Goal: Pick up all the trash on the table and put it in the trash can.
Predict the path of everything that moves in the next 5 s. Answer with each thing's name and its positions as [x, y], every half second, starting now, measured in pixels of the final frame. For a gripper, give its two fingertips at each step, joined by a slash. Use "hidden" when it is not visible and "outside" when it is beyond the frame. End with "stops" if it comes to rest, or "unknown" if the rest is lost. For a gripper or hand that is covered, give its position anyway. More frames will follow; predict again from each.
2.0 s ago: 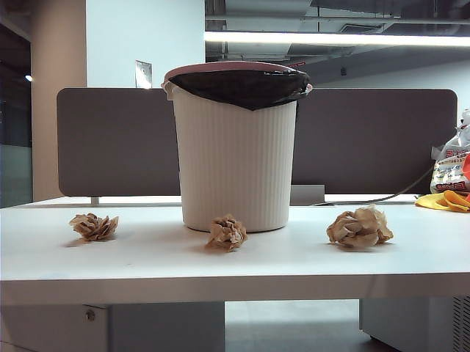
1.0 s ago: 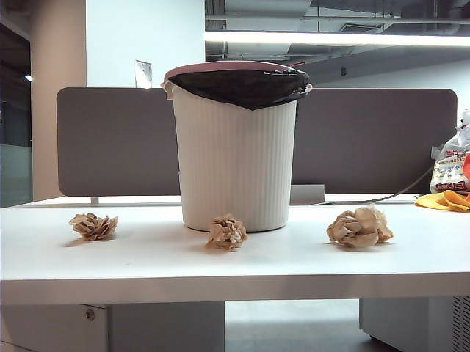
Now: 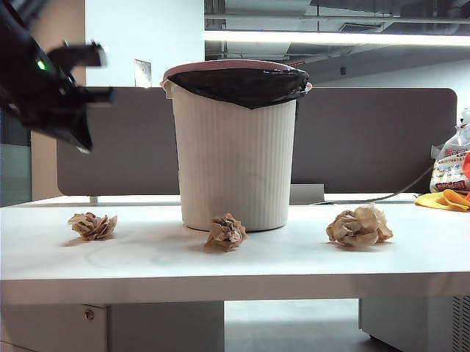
small crumpled brown paper: [93, 227] [93, 227] [93, 227] [93, 226] [93, 226] [93, 226] [91, 226] [93, 226] [134, 38] [205, 15] [194, 68]
robot's left gripper: [87, 144]/[90, 144] [76, 173]/[128, 179] [71, 210]/[120, 215] [96, 208]/[99, 208] [105, 70]/[108, 70] [77, 160]/[129, 160] [76, 224]/[125, 227] [100, 232]/[105, 232] [148, 30]/[152, 28] [214, 18]/[218, 16] [202, 52]/[243, 40]

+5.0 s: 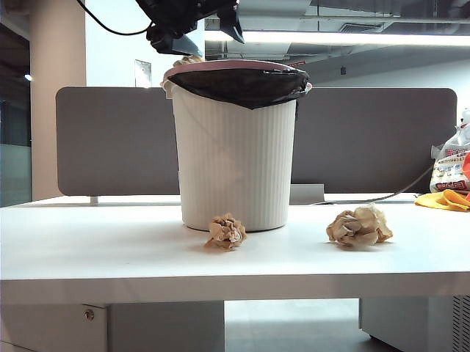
small crumpled brown paper: [192, 69] [223, 55] [222, 40] [227, 51] [227, 47] [217, 32] hidden hidden [224, 40] [227, 70] [227, 70]
robot's left gripper: [202, 53]/[244, 39] [220, 33]/[258, 14] outside [235, 32]/[245, 31] [221, 19]/[253, 16] outside [226, 45]/[261, 43] [227, 48]/[263, 43] outside [213, 0]/outside [220, 66]/[265, 24]

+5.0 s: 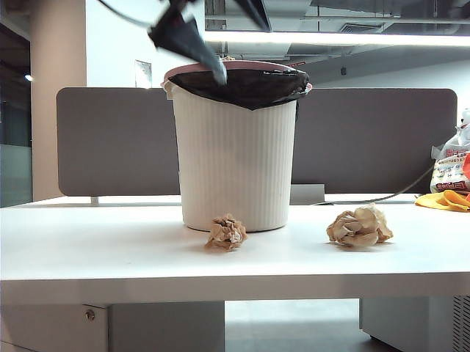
small crumpled brown paper: [227, 232] [227, 232] [230, 233] [234, 231] [234, 231] [234, 231] [242, 230] [248, 183] [244, 9] [227, 30] hidden
robot's left gripper: [221, 77]/[267, 38] [209, 193]/[262, 187] [209, 232]/[242, 232] [229, 175]/[233, 174] [202, 129]/[261, 113] [211, 225]/[267, 222] [222, 242]/[268, 242] [242, 209]/[246, 209] outside [221, 41]/[229, 38] [201, 44]/[242, 35]

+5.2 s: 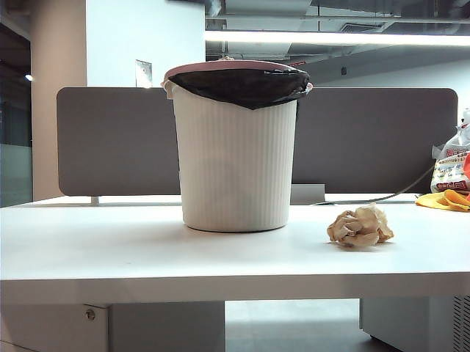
large crumpled brown paper: [360, 227] [360, 227] [367, 228] [374, 229] [372, 221] [378, 144] hidden [235, 27] [236, 30] [260, 15] [281, 55]
robot's left gripper: [218, 2]/outside [302, 54]/[362, 25] [342, 208]/[409, 199] [334, 213]/[397, 214] [351, 237]/[373, 238] [358, 106]/[363, 105] outside [223, 44]/[235, 38] [204, 45]/[242, 30] outside outside

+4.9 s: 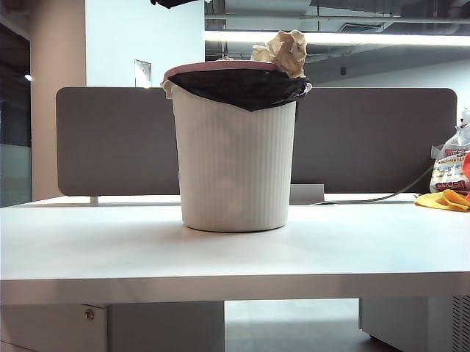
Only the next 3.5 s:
robot's right gripper: outside outside outside outside [358, 74]/[358, 74] [384, 190]/[384, 190] [389, 212]/[395, 214] [411, 171]/[419, 174]

